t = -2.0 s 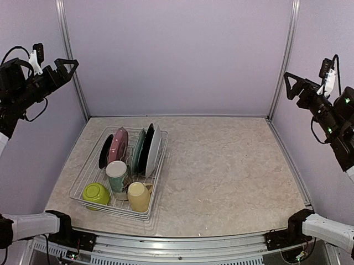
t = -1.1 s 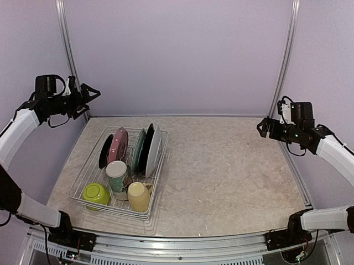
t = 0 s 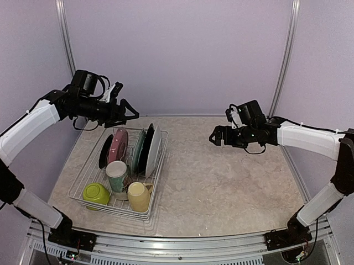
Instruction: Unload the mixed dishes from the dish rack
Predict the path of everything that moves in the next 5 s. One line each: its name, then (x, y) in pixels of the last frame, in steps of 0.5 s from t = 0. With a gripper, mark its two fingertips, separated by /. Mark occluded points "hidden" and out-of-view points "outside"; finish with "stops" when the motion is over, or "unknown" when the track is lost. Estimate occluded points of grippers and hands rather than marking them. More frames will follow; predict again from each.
red plate with teal flower: (154, 151) (154, 151) (154, 151) (154, 151) (154, 151) (154, 151) (154, 151) (154, 150) (156, 141) (170, 124) (192, 121)
robot's left gripper: (126, 121)/(138, 116) (147, 122)/(161, 121) (151, 130)/(171, 132) (155, 137)/(170, 139) (156, 141)/(166, 142) (158, 143)/(161, 143) (159, 142)/(162, 142) (160, 140)/(162, 140) (159, 126)/(161, 125) (174, 116)/(176, 117) (192, 127)/(193, 129)
robot's right gripper: (211, 139)/(229, 141) (210, 143)/(229, 145) (218, 141)/(237, 145) (221, 146)/(241, 149) (224, 144)/(244, 148) (227, 144)/(247, 149) (228, 143)/(248, 149) (227, 144)/(247, 150) (226, 145)/(245, 151) (226, 145)/(245, 151) (232, 126)/(249, 137)

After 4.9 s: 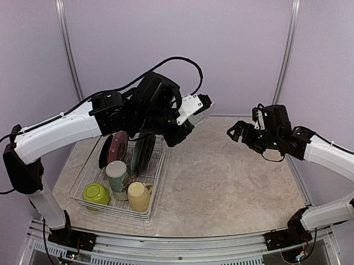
red plate with teal flower: (190, 119) (201, 132) (200, 134) (199, 136) (212, 140) (231, 152) (244, 152) (249, 151) (251, 152) stops
robot's left gripper: (191, 126)/(192, 128) (199, 146)/(200, 148) (203, 148)/(203, 150) (202, 150)/(202, 152) (198, 128)/(207, 154) (139, 76)/(162, 87) (122, 91)/(144, 97) (118, 88)/(140, 93) (113, 85)/(135, 89) (119, 89)/(139, 91) (136, 111)/(158, 107)
robot's right gripper: (229, 132)/(246, 141) (226, 114)/(239, 126) (214, 129)/(221, 136) (215, 137)/(215, 139) (225, 137)/(226, 138) (247, 151)/(248, 152) (261, 153)/(261, 154) (263, 152)/(264, 153) (263, 153)/(268, 160) (266, 154)/(277, 163) (258, 143)/(277, 149)

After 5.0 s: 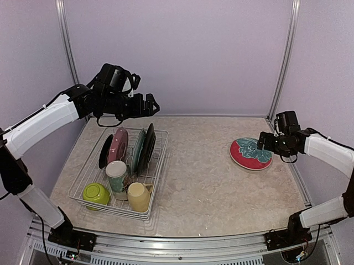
black-rimmed cream plate: (147, 149) (147, 149) (147, 149) (147, 149) (147, 149) (146, 149) (145, 148) (149, 140) (157, 138) (167, 139) (180, 131)
robot's left gripper: (137, 113)/(159, 109) (143, 126)/(169, 125) (145, 132)/(164, 132) (150, 137)/(161, 137) (152, 138)/(157, 138) (153, 138)/(155, 138) (151, 136)/(153, 136) (150, 126)/(151, 126) (163, 124)/(164, 124) (167, 134)/(167, 135) (195, 142)/(195, 144)
robot's right gripper: (258, 143)/(278, 149) (259, 143)/(278, 149) (253, 139)/(271, 145) (250, 137)/(268, 144) (248, 137)/(266, 144) (245, 138)/(264, 145) (239, 136)/(258, 143) (232, 138)/(251, 143) (228, 137)/(247, 142) (218, 124)/(235, 133) (221, 117)/(236, 130)

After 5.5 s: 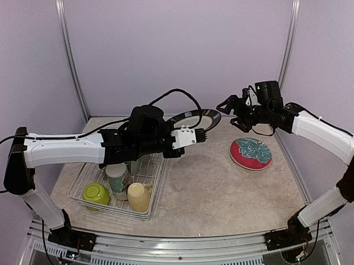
black-rimmed cream plate: (192, 123) (190, 127) (193, 130) (208, 137) (225, 145) (238, 148) (250, 150) (250, 150) (251, 153) stops
robot's left gripper: (192, 135)/(192, 137) (192, 142)/(192, 143) (192, 142)/(192, 144) (192, 129)/(197, 156) (159, 100)/(178, 122) (140, 100)/(163, 111) (130, 99)/(152, 103) (125, 99)/(145, 100) (122, 99)/(140, 95) (125, 101)/(145, 98) (132, 116)/(155, 112)
robot's right gripper: (217, 108)/(230, 121) (204, 125)/(211, 132) (205, 128)/(206, 130) (212, 133)/(213, 134) (244, 143)/(244, 144) (272, 144)/(272, 146) (266, 152)/(266, 153) (263, 151)/(264, 152) (265, 149)/(270, 156) (270, 143)/(282, 154) (258, 142)/(273, 151)

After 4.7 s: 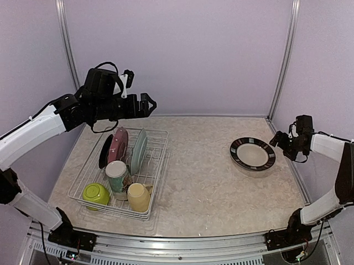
mint green plate with flower: (138, 152) (138, 152) (138, 152) (138, 152) (138, 152) (138, 152) (136, 151) (135, 144) (141, 137) (152, 133) (163, 131)
robot's left gripper: (133, 108)/(155, 105) (129, 121)/(152, 117) (129, 131)/(150, 130) (137, 141)/(149, 139) (142, 144)/(149, 143) (142, 143)/(145, 143) (140, 141)/(143, 141) (136, 132)/(139, 132) (140, 125)/(143, 125) (150, 130)/(151, 133) (164, 134)/(165, 137)
robot's right gripper: (270, 142)/(283, 152) (254, 138)/(268, 146) (242, 135)/(257, 142) (239, 134)/(255, 141) (240, 137)/(256, 144) (239, 137)/(255, 144) (239, 137)/(254, 145) (234, 136)/(249, 143) (226, 139)/(244, 146) (209, 132)/(224, 141) (202, 112)/(213, 125)

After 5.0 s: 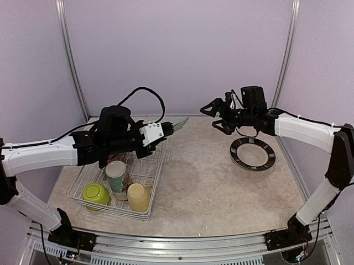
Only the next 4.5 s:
mint green plate with flower: (164, 130) (157, 131) (157, 130) (157, 129) (165, 130) (192, 136) (233, 140) (256, 145) (255, 152) (255, 153)
robot's left gripper: (164, 134)/(165, 138) (159, 137)/(160, 141) (159, 136)/(160, 139) (160, 137)/(161, 141) (163, 135)/(167, 152) (162, 123)/(172, 151) (141, 103)/(159, 118) (138, 102)/(157, 114) stops
robot's right gripper: (201, 110)/(212, 124) (171, 118)/(181, 132) (168, 120)/(172, 132) (167, 123)/(168, 130) (173, 133)/(174, 135) (203, 135)/(204, 137) (249, 138)/(250, 141) (268, 145)/(269, 147) (264, 152)/(265, 154) (263, 151)/(267, 159)

